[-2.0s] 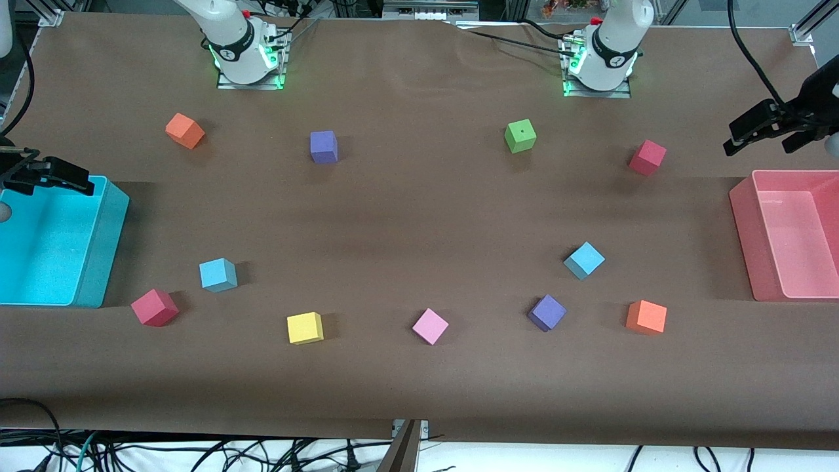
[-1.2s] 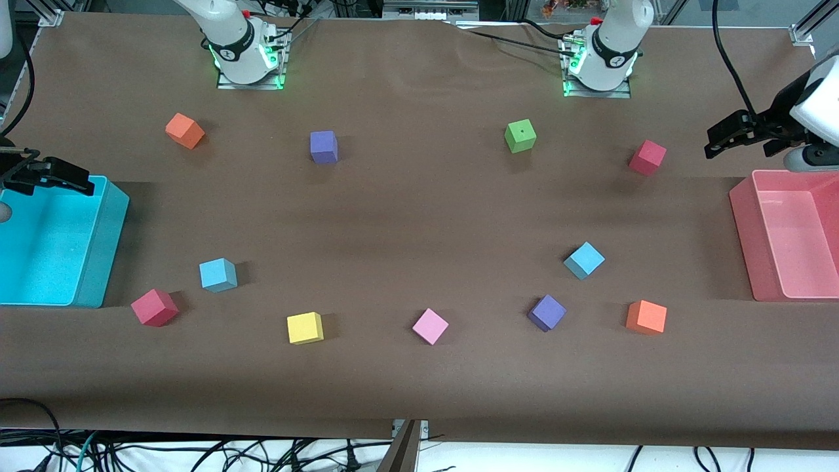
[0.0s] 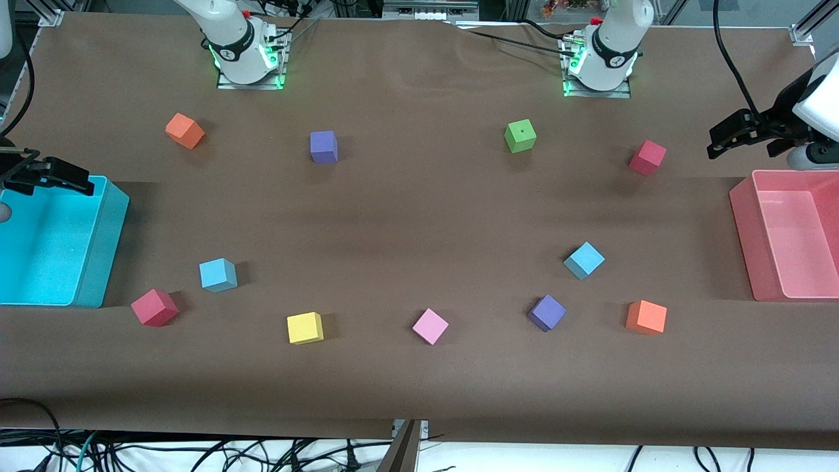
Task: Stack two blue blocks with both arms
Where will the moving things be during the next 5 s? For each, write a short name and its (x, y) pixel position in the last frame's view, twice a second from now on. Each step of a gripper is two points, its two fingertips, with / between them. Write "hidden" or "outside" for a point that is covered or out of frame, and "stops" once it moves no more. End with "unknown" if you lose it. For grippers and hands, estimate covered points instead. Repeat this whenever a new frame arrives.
light blue block: (218, 274) (218, 274) (218, 274) (218, 274) (218, 274) (218, 274) (218, 274) (226, 275) (245, 276) (308, 266) (393, 245)
robot's right gripper: (35, 190)/(90, 191) (35, 189)/(89, 190) (33, 189)/(88, 190) (52, 199)/(104, 200) (124, 242)/(168, 239) (184, 274)/(221, 267) (194, 276)/(229, 267) (201, 278)/(226, 271) (217, 280)/(235, 275) (299, 264)/(319, 263) (389, 236)/(408, 238)

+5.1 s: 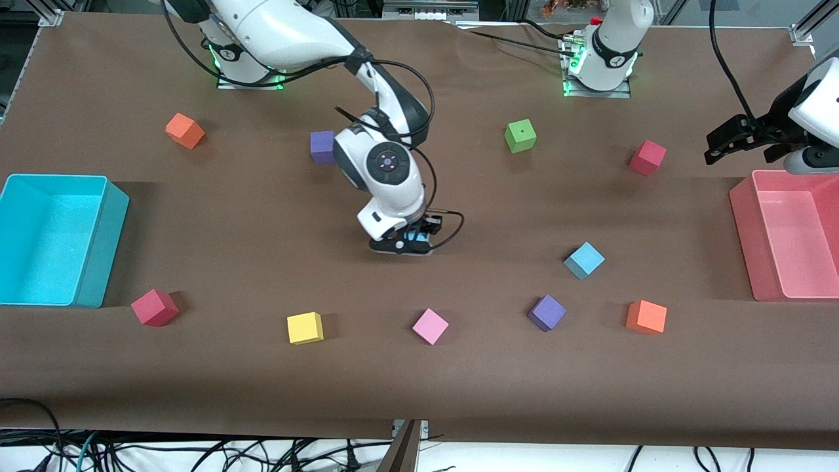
light blue block: (417, 239) (437, 233) stops
robot's left gripper: (709, 159)/(764, 157) (710, 161)/(765, 159) (709, 164)/(764, 161) (704, 165)/(760, 164) (684, 169)/(738, 172) (660, 181)/(711, 186) (643, 198)/(690, 203) (591, 235)/(628, 249) (574, 251)/(605, 272) (574, 249)/(601, 273) (578, 253)/(595, 268)
robot's right gripper: (405, 235)/(424, 236) (426, 231)/(444, 233) (420, 232)/(454, 233) (357, 258)/(394, 240) (341, 282)/(363, 250) (371, 276)/(386, 243) (390, 263)/(397, 230) (411, 250)/(415, 217) (417, 250)/(420, 217) (415, 254)/(417, 221) (414, 258)/(415, 226)

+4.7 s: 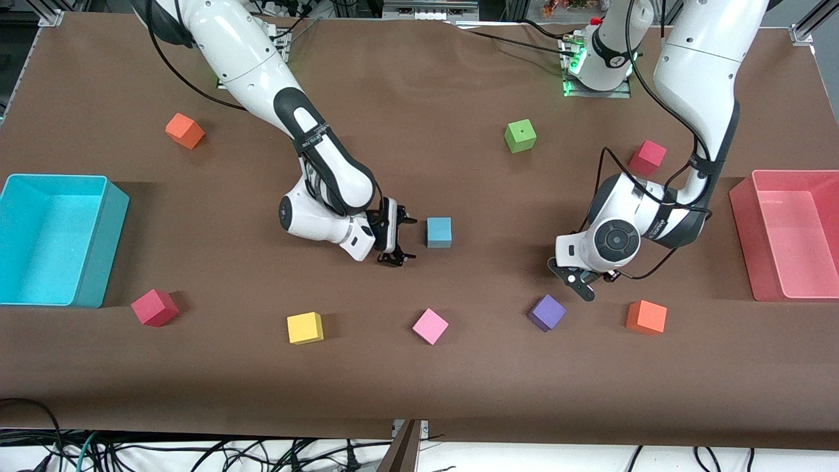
robot's left gripper: (576, 250)/(598, 271) (572, 252)/(589, 266) (534, 242)/(552, 254) (491, 229)/(514, 236) (442, 221)/(465, 218) (427, 223)/(448, 219) (427, 224)/(448, 220) (425, 224)/(452, 220) (422, 223)/(458, 218) (445, 218)/(485, 215) (502, 203)/(547, 205)
robot's right gripper: (414, 256)/(415, 224) (414, 259)/(416, 226) (418, 258)/(420, 225) (417, 258)/(419, 225) (418, 257)/(419, 224) (418, 256)/(419, 223) (419, 255)/(420, 222) (421, 253)/(422, 221) (421, 253)/(422, 221) (414, 260)/(415, 227) (400, 266)/(402, 232)

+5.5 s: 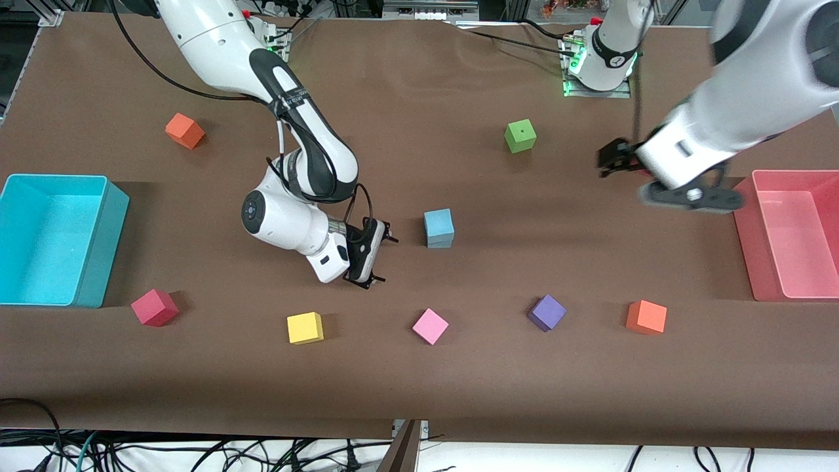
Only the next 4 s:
robot's left gripper: (612, 170)/(664, 176) (661, 153)/(714, 159) (668, 154)/(722, 160) (673, 153)/(728, 159) (675, 153)/(730, 159) stops
robot's right gripper: (381, 280)/(394, 245) (345, 297)/(371, 265) (231, 316)/(264, 292) (111, 309)/(154, 293) (78, 254)/(121, 260) (60, 212)/(106, 220) (45, 183)/(93, 190) stops

